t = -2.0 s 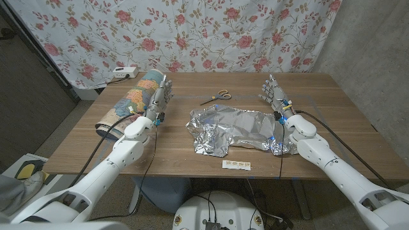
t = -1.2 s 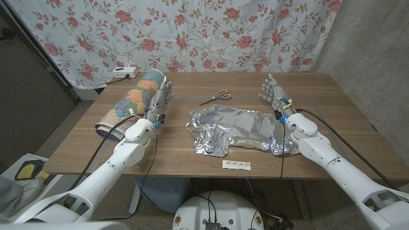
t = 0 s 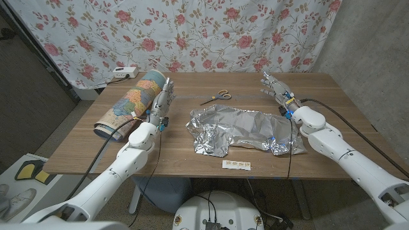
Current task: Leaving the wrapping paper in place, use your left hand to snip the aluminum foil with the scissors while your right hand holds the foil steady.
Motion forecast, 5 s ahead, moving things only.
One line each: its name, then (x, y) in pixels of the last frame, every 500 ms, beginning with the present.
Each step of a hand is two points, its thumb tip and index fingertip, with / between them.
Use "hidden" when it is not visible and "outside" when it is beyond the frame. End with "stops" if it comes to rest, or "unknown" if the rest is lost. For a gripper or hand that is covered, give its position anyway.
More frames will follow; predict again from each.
left hand: (168, 78)/(172, 82) (169, 80)/(173, 84) (170, 82)/(174, 86) (170, 84)/(173, 88) (170, 86)/(173, 89) (170, 88)/(173, 91) (172, 89)/(175, 93) stops
right hand: (261, 90)/(264, 72) (259, 89)/(258, 73) (258, 87)/(252, 75) (246, 79)/(250, 73) (242, 80)/(246, 72) (236, 80)/(240, 71) (232, 81)/(235, 69) (231, 82)/(232, 69) (230, 82)/(229, 70) (229, 83)/(227, 70) (228, 84)/(224, 70)

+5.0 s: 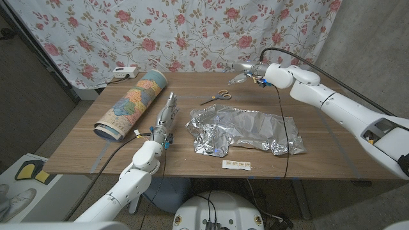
right hand: (228, 84)/(224, 70) (228, 84)/(221, 73) (227, 85)/(219, 75) (227, 87)/(218, 77) (225, 89)/(217, 80) (223, 91)/(215, 82) (219, 94)/(214, 83) (218, 95)/(213, 85) (216, 97)/(211, 86) (215, 97)/(210, 88) (214, 97)/(209, 89)

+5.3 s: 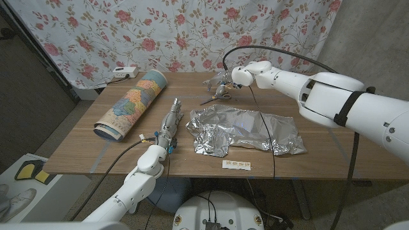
right hand: (213, 98)/(208, 90) (214, 98)/(209, 91) (215, 98)/(210, 91) (216, 98)/(210, 92) (216, 98)/(210, 94) (215, 98)/(210, 95) stops

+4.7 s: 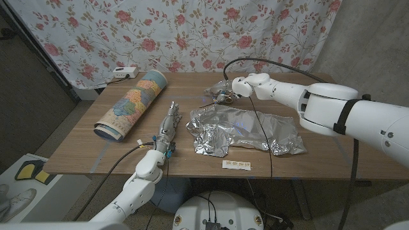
grey and yellow scissors: (219, 101) (220, 101) (222, 96) (222, 93) (221, 88) (221, 84) (220, 79) (220, 76) (222, 73) stops
left hand: (173, 102)/(178, 104) (173, 102)/(178, 104) (174, 101)/(179, 103) (176, 100)/(181, 103) (178, 99)/(182, 101) (179, 98)/(183, 100) (179, 97)/(183, 99) (180, 95)/(184, 97) (180, 93)/(184, 95) (176, 90)/(182, 92) (175, 88)/(181, 89)
right hand: (215, 102)/(210, 97) (217, 103)/(212, 98) (216, 97)/(213, 91) (217, 92)/(216, 87) (219, 87)/(218, 81) (219, 80)/(219, 75) (218, 74)/(215, 63) (219, 70)/(215, 57) (220, 67)/(217, 54) stops

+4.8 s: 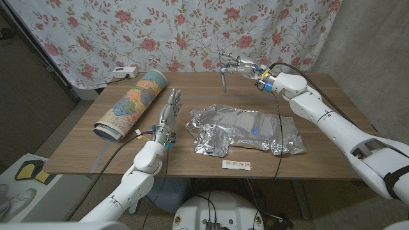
grey and yellow scissors: (222, 72) (218, 72) (215, 72) (213, 73) (210, 74) (208, 75) (207, 75) stops
left hand: (174, 89)/(180, 90) (177, 87)/(183, 88) (181, 86)/(187, 86) (184, 86)/(188, 85) (188, 87)/(190, 83) (192, 87)/(192, 82) (195, 87)/(194, 81) (199, 87)/(198, 83) (201, 88)/(201, 83) (203, 89)/(202, 85) (204, 90)/(203, 86)
right hand: (221, 70)/(220, 53) (217, 70)/(216, 52) (214, 70)/(212, 51) (211, 71)/(209, 52) (209, 71)/(206, 53) (207, 72)/(204, 53) (206, 72)/(202, 52) (204, 72)/(201, 53) stops

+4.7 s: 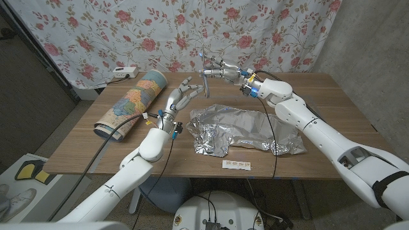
grey and yellow scissors: (205, 76) (205, 76) (204, 77) (203, 77) (202, 78) (201, 79) stops
left hand: (203, 89)/(203, 86) (204, 90)/(203, 86) (205, 91)/(203, 87) (206, 92)/(204, 88) (207, 93)/(205, 88) (209, 93)/(206, 89) (209, 94)/(205, 89) (210, 94)/(207, 89) (211, 94)/(210, 89) stops
right hand: (202, 72)/(200, 55) (201, 73)/(199, 55) (200, 73)/(198, 55) (199, 74)/(197, 56) (198, 76)/(195, 58) (197, 77)/(194, 59) (197, 78)/(194, 60) stops

